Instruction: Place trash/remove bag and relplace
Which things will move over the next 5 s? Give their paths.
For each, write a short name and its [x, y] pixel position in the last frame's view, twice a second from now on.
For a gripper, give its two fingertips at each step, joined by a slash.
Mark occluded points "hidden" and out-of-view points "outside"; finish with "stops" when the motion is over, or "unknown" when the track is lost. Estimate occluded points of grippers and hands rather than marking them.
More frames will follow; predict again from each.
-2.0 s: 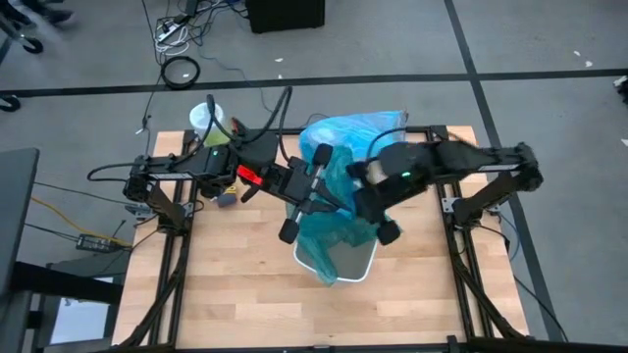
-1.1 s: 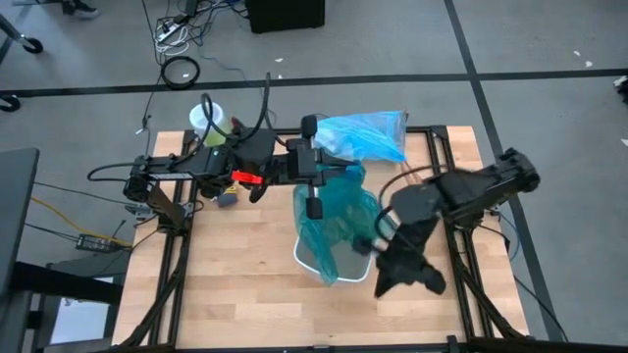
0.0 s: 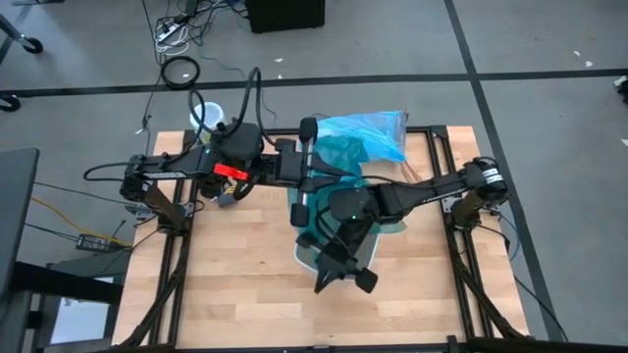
teal trash bag: [338, 200] [339, 199] [342, 203] [343, 204] [340, 204] [334, 205] [330, 206] [328, 211] [325, 214] [323, 217] [314, 225]
robot's left gripper: [353, 177]/[353, 177] [353, 178]/[353, 178] [353, 178]/[353, 178] [353, 179]/[353, 179] [353, 180]/[353, 180] [353, 182]/[352, 182] [352, 187]/[352, 187] [342, 222]/[341, 223] [317, 256]/[317, 257] [337, 254]/[337, 254] [344, 251]/[344, 251]
robot's right gripper: [319, 294]/[319, 294] [330, 265]/[330, 265] [381, 270]/[381, 270] [402, 215]/[402, 215] [395, 195]/[395, 195] [359, 201]/[359, 201] [343, 219]/[343, 219] [367, 218]/[367, 218] [372, 205]/[372, 205] [355, 233]/[355, 233] [341, 229]/[341, 229]

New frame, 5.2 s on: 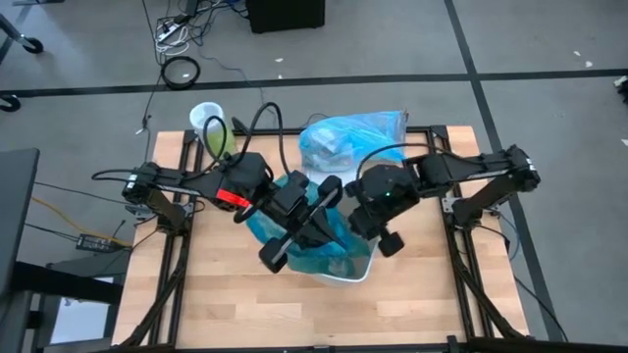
teal trash bag: [308, 229] [306, 231] [305, 232] [305, 236] [304, 240] [304, 237] [309, 232] [319, 225] [330, 219] [336, 221] [340, 224]
robot's left gripper: [344, 251]/[344, 252] [364, 243]/[363, 243] [341, 276]/[341, 276] [336, 289]/[336, 289] [336, 295]/[336, 295] [338, 290]/[338, 290] [342, 280]/[342, 280] [343, 278]/[343, 278] [352, 257]/[351, 257] [361, 262]/[361, 262] [363, 262]/[363, 262]
robot's right gripper: [345, 229]/[345, 229] [374, 191]/[374, 191] [365, 184]/[365, 184] [348, 188]/[348, 186] [345, 210]/[338, 191] [331, 209]/[325, 192] [327, 210]/[323, 201] [335, 192]/[335, 192] [368, 181]/[368, 181] [381, 183]/[381, 183] [389, 199]/[389, 199]

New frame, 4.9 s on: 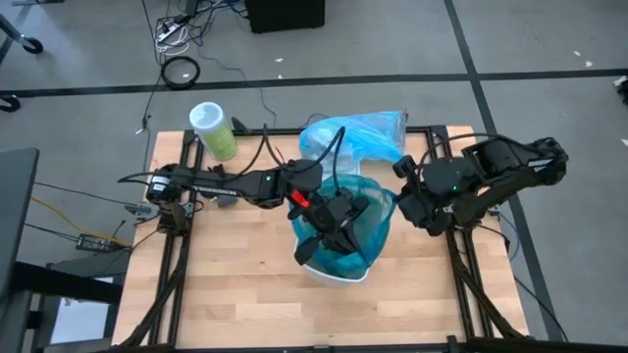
teal trash bag: [339, 224] [342, 227] [342, 233] [342, 232] [342, 234] stops
robot's left gripper: [363, 262]/[363, 262] [361, 270]/[361, 271] [357, 285]/[357, 285] [357, 272]/[356, 274] [349, 276]/[345, 281] [353, 277]/[344, 288] [356, 263]/[347, 278] [349, 281]/[340, 296] [323, 266]/[317, 282] [310, 263]/[305, 278] [309, 266]/[303, 281]
robot's right gripper: [389, 196]/[389, 196] [385, 213]/[385, 213] [381, 214]/[381, 214] [381, 214]/[381, 214] [381, 213]/[381, 213] [381, 213]/[381, 213] [381, 214]/[381, 214] [381, 214]/[381, 214] [381, 214]/[381, 214] [382, 220]/[382, 220] [391, 242]/[390, 234]

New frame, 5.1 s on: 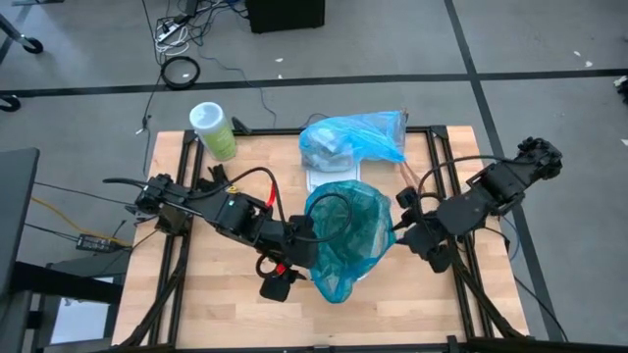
robot's left gripper: [310, 264]/[304, 279] [313, 260]/[310, 271] [313, 261]/[310, 271] [313, 260]/[311, 269] [312, 265]/[312, 265] [317, 264]/[316, 265] [315, 264]/[314, 265] [301, 271]/[301, 272] [292, 272]/[292, 273] stops
robot's right gripper: [391, 239]/[390, 230] [395, 237]/[394, 227] [395, 236]/[394, 226] [377, 254]/[374, 243] [370, 263]/[367, 252] [360, 266]/[356, 255] [360, 264]/[360, 263] [364, 268]/[364, 268] [370, 280]/[370, 280] [368, 284]/[368, 284] [365, 288]/[365, 288]

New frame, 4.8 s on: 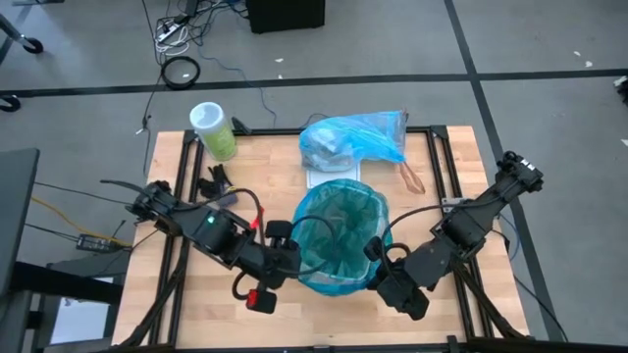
robot's left gripper: [291, 273]/[291, 274] [295, 265]/[295, 266] [301, 268]/[301, 269] [303, 268]/[303, 269] [302, 269]/[302, 270] [298, 275]/[294, 284] [299, 267]/[295, 279] [304, 262]/[299, 276] [288, 178]/[291, 192] [286, 167]/[292, 178] [298, 185]/[302, 190]
robot's right gripper: [366, 289]/[366, 289] [364, 286]/[364, 286] [366, 284]/[366, 284] [371, 281]/[371, 281] [368, 286]/[367, 280] [370, 292]/[367, 273] [380, 294]/[378, 275] [384, 297]/[382, 278] [398, 233]/[399, 216] [399, 190]/[404, 174] [399, 197]/[403, 180]

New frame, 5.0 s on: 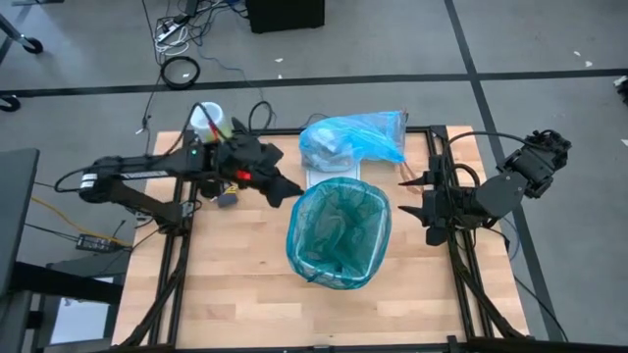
robot's left gripper: [298, 185]/[302, 190] [306, 190]/[309, 193] [311, 196]/[312, 198] [311, 196]/[311, 197] [310, 197]/[310, 198] [310, 195]/[311, 196] [312, 204]/[313, 205] [313, 203]/[314, 204] [314, 201]/[315, 202] [316, 197]/[316, 198] [316, 193]/[317, 194]
robot's right gripper: [399, 197]/[403, 180] [399, 199]/[402, 182] [399, 199]/[403, 182] [388, 217]/[389, 216] [382, 217]/[382, 217] [375, 210]/[375, 210] [369, 222]/[369, 222] [381, 219]/[381, 219] [394, 220]/[394, 220] stops

